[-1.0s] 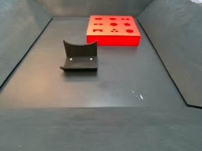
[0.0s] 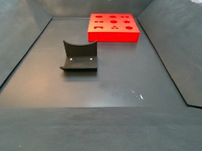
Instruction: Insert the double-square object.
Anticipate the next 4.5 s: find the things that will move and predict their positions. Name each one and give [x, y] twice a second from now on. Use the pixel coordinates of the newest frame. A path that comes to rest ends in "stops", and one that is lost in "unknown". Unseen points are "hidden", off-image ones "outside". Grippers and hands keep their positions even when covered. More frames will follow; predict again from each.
blue-grey double-square peg: hidden hidden hidden hidden [95, 1] [96, 3] [97, 5] [98, 7] [98, 9] [99, 10]

